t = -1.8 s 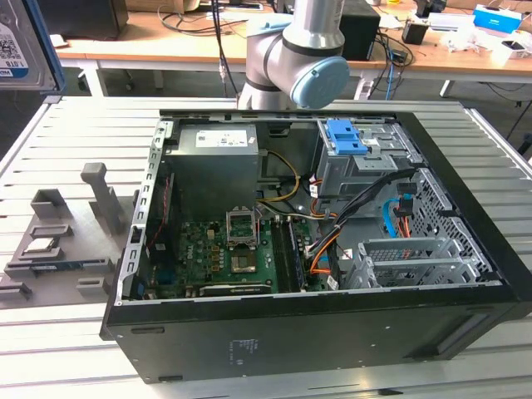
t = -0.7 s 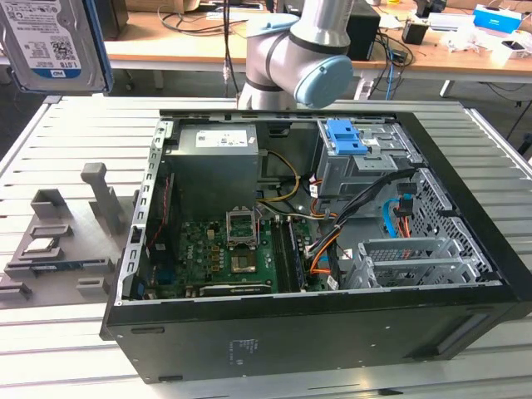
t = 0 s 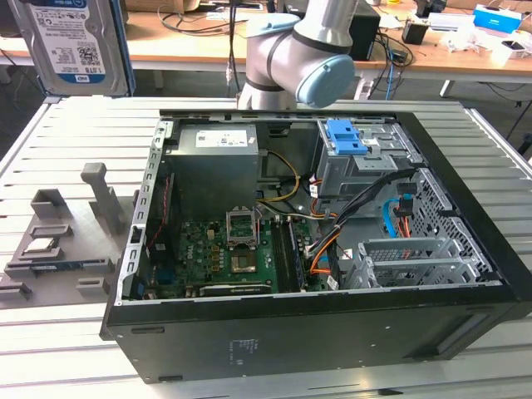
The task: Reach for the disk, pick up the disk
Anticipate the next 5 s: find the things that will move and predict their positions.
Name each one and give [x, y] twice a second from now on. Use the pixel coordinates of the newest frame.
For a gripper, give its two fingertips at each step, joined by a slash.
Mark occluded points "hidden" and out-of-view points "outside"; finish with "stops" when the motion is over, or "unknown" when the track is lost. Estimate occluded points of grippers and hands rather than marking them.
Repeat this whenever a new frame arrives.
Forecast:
hard disk in blue caddy: [73, 35] [93, 40] [112, 44] [130, 47] [144, 49] [157, 51] [167, 54] [180, 56] [194, 57] [210, 58] [222, 58]
gripper: [51, 33]/[44, 43] [71, 38]/[66, 47] [90, 41]/[85, 50] [111, 43]/[107, 52] [124, 44]/[121, 53] [139, 45]/[136, 54] [148, 48]/[146, 57] [159, 51]/[157, 60] [175, 51]/[174, 59] [189, 50]/[189, 58] [202, 49]/[202, 57]

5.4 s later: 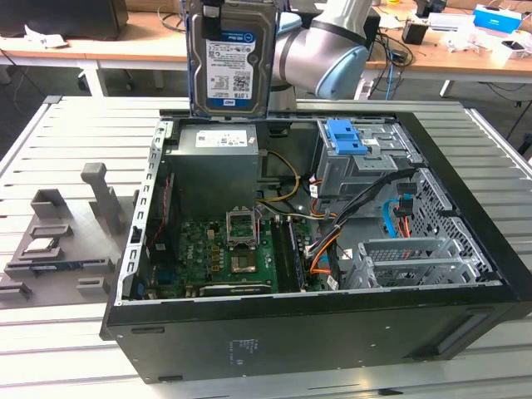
hard disk in blue caddy: [231, 58] [260, 60] [280, 60] [292, 61] [295, 61] [297, 63] [298, 67] [298, 70] [300, 75] [302, 80] [304, 86]
gripper: [214, 48]/[215, 57] [238, 46]/[240, 55] [262, 45]/[265, 53] [274, 44]/[278, 52] [274, 44]/[278, 52] [276, 48]/[279, 57] [277, 51]/[280, 61] [277, 54]/[281, 64] [279, 59]/[283, 70] [281, 65]/[285, 77] [282, 71]/[286, 83]

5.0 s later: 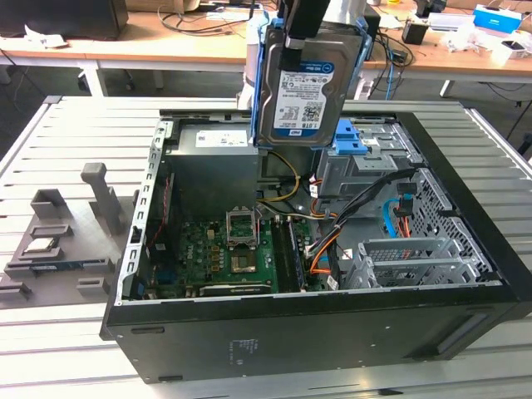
hard disk in blue caddy: [304, 86] [306, 91] [307, 96] [308, 101] [310, 106] [312, 110] [314, 115] [315, 119] [316, 124] [318, 129] [320, 133]
gripper: [282, 71]/[286, 83] [284, 76]/[288, 88] [285, 83]/[290, 96] [287, 87]/[291, 100] [288, 91]/[292, 105] [289, 95]/[294, 109] [290, 100]/[295, 114] [291, 105]/[297, 120] [293, 109]/[298, 125] [294, 113]/[299, 129] [295, 118]/[301, 135]

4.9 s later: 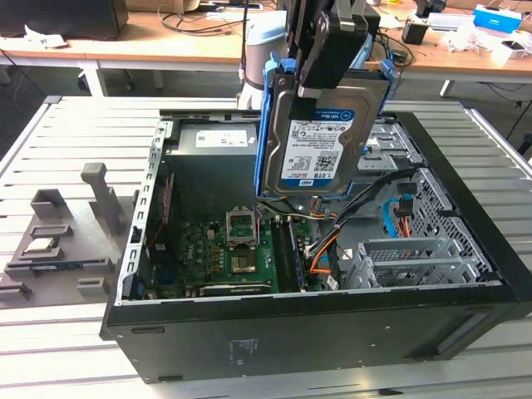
hard disk in blue caddy: [319, 132] [321, 138] [322, 145] [326, 155] [330, 166] [334, 177] [340, 195] [345, 195] [364, 195] [387, 194] [412, 194]
gripper: [295, 117]/[300, 133] [296, 122]/[302, 138] [298, 127]/[304, 145] [300, 136]/[306, 154] [304, 149]/[310, 168] [307, 161]/[314, 182] [311, 175]/[319, 198] [314, 176]/[322, 198] [336, 174]/[345, 196] [362, 171]/[373, 193] [384, 169]/[397, 191]

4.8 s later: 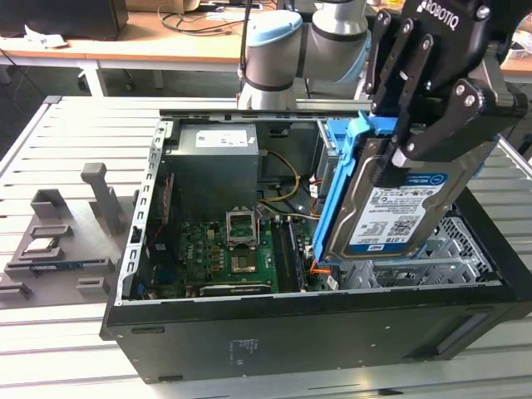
hard disk in blue caddy: [401, 194] [430, 194] [456, 193] [480, 193] [500, 193] [519, 193] [529, 197] [530, 203] [530, 198] [518, 195] [498, 192]
gripper: [375, 170]/[387, 192] [403, 168]/[416, 189] [429, 166]/[444, 186] [455, 163]/[472, 184] [476, 162]/[494, 182] [500, 160]/[520, 180] [526, 158]/outside outside outside [506, 160]/[526, 180] [481, 161]/[499, 181]

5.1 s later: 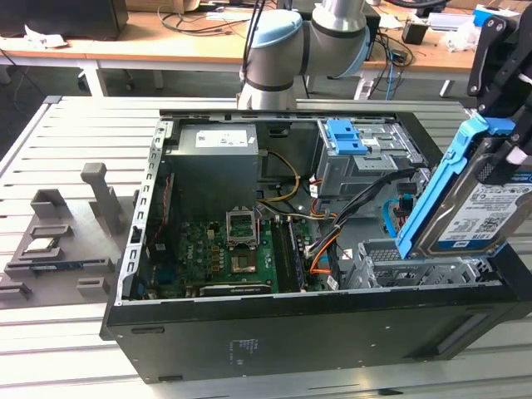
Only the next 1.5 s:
hard disk in blue caddy: [494, 191] [474, 183] [461, 180] [456, 180]
gripper: [474, 161]/[492, 181] [454, 154]/[470, 173] [437, 153]/[451, 171] [436, 154]/[451, 172]

